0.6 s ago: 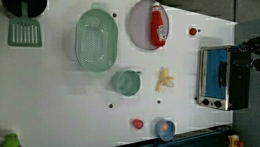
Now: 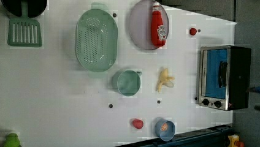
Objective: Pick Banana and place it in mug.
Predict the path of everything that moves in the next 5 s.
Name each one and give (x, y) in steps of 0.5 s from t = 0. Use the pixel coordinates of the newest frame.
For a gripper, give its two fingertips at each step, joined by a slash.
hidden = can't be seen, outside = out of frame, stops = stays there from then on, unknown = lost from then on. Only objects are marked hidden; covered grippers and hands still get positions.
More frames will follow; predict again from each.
peeled toy banana: (165, 80) (165, 80) (165, 79) (165, 79) (172, 77) (182, 73) (212, 73) (220, 79) (188, 87) (155, 88) (140, 87)
black robot gripper: (246, 91)/(254, 108) (197, 86)/(209, 96) (171, 84)/(181, 88) (163, 82)/(166, 84) (165, 79)/(167, 80) (174, 75)/(176, 76) (204, 75)/(205, 76) (210, 81)/(212, 82) (177, 90)/(179, 91) (147, 91)/(149, 92) (132, 88)/(134, 90)

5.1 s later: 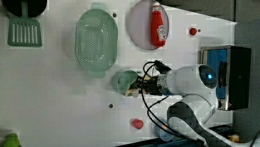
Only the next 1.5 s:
peeled toy banana: (138, 86) (126, 82) stops
black robot gripper: (129, 87)/(132, 89) (127, 80)/(139, 91) (163, 73)/(175, 87) (195, 67)/(207, 84)

